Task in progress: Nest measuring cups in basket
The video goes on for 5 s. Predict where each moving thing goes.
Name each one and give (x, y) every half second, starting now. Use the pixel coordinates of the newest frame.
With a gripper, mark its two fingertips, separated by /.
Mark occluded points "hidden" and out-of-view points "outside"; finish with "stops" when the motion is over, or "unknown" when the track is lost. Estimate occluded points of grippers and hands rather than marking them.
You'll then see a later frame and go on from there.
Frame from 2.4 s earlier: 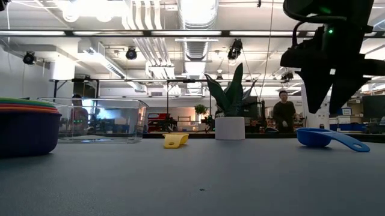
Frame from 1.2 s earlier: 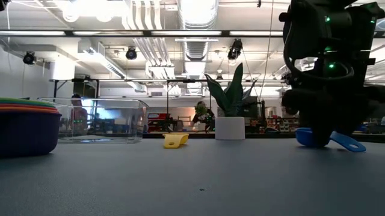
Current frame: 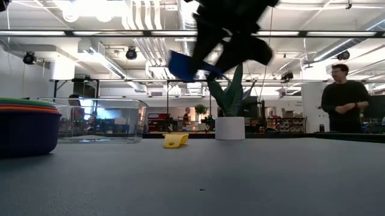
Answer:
blue measuring cup: (191, 68) (84, 38) (54, 59) (36, 88) (28, 107) (29, 107) (28, 107) (24, 107) (9, 107) (8, 107) (5, 107)
right gripper: (190, 74)/(210, 80) (82, 43)/(109, 61) (52, 67)/(80, 77) (37, 87)/(70, 93) (32, 99)/(70, 104) (57, 66)/(81, 76) (82, 85)/(88, 87) (74, 110)/(79, 111) (34, 103)/(40, 105) (51, 109)/(58, 111) (3, 102)/(9, 105)

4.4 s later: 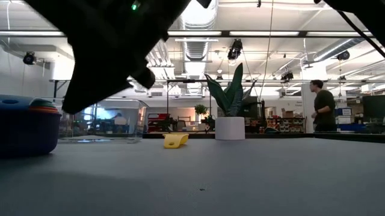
right gripper: (64, 111)/(71, 113) (0, 100)/(6, 103) (14, 112)/(22, 114) (4, 100)/(6, 103) (0, 101)/(0, 104) (9, 104)/(17, 107) (94, 90)/(99, 92) (109, 98)/(113, 99) (123, 106)/(127, 107) (131, 89)/(134, 90) (139, 78)/(142, 80)

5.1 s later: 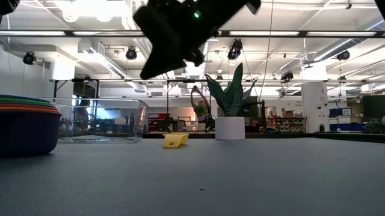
yellow measuring cup: (176, 140) (176, 140) (176, 140) (174, 139) (173, 138) (171, 136) (151, 112) (97, 77) (44, 74) (26, 93) (23, 100)
right gripper: (141, 77)/(144, 79) (162, 103)/(165, 104) (165, 119)/(184, 118) (164, 133)/(188, 131) (163, 144)/(187, 142) (165, 142)/(181, 138) (145, 117)/(163, 116) (90, 80)/(112, 88) (33, 77)/(64, 88) (12, 92)/(51, 99) (16, 92)/(56, 100)

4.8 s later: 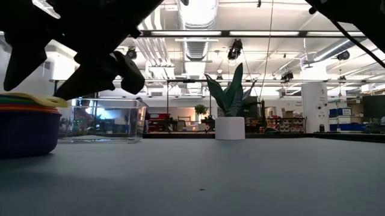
yellow measuring cup: (23, 100) (22, 100) (22, 100) (15, 100) (6, 99) (4, 99) stops
right gripper: (7, 90)/(52, 99) (30, 96)/(61, 102) (53, 102)/(69, 106) (48, 100)/(56, 103) (21, 94)/(30, 97) (22, 90)/(31, 94) (14, 79)/(22, 84) (2, 86)/(7, 90) (1, 97)/(3, 102) (0, 97)/(0, 101) (35, 103)/(39, 107)

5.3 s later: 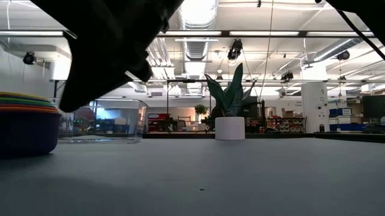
blue measuring cup: (3, 107) (3, 107) (3, 107) (3, 107) (3, 107) (3, 107) (7, 107) (11, 107) (11, 96) (43, 69) (96, 36)
yellow measuring cup: (2, 98) (2, 98) (2, 98) (2, 98) (2, 98) (2, 98) (5, 99) (8, 100) (8, 88) (40, 62) (95, 31)
purple measuring cup with red, orange and green cups nested: (13, 127) (13, 127) (13, 127) (13, 127) (13, 127) (13, 127) (17, 127) (21, 127) (22, 118) (49, 89) (96, 51)
right gripper: (61, 109)/(68, 112) (90, 92)/(96, 95) (134, 92)/(140, 95) (154, 44)/(158, 50) (169, 20)/(172, 27) (173, 13)/(176, 21) (173, 11)/(176, 19) (173, 11)/(176, 19) (173, 11)/(176, 19) (175, 8)/(177, 15) (177, 3)/(179, 10)
left gripper: outside outside outside outside (14, 77)/(0, 75) (16, 94)/(0, 93) (16, 108)/(0, 109) (13, 110)/(0, 112) (11, 99)/(0, 100) (41, 72)/(32, 72) (93, 40)/(84, 39)

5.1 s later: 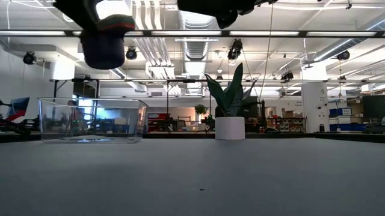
blue measuring cup: (106, 30) (110, 58) (100, 83) (97, 93) (94, 102) (95, 107) (98, 112) (100, 117) stops
yellow measuring cup: (106, 25) (110, 55) (100, 80) (97, 89) (94, 98) (95, 104) (98, 109) (101, 114) (102, 117) stops
purple measuring cup with red, orange and green cups nested: (105, 43) (108, 67) (97, 92) (94, 102) (91, 111) (92, 116) (94, 122) (97, 126) stops
right gripper: (177, 2)/(180, 8) (190, 3)/(192, 8) (195, 11)/(197, 16) (195, 11)/(196, 16) (194, 11)/(196, 16) (194, 11)/(196, 16) (194, 11)/(196, 16) (194, 11)/(196, 16) (202, 11)/(204, 17) (220, 12)/(222, 17) (239, 13)/(241, 18)
left gripper: (103, 34)/(95, 32) (108, 59)/(105, 59) (99, 85)/(97, 83) (96, 94)/(95, 93) (93, 102)/(92, 102) (94, 107)/(93, 107) (97, 113)/(96, 113) (100, 116)/(99, 117) (101, 100)/(100, 103) (99, 61)/(98, 63) (98, 21)/(96, 24)

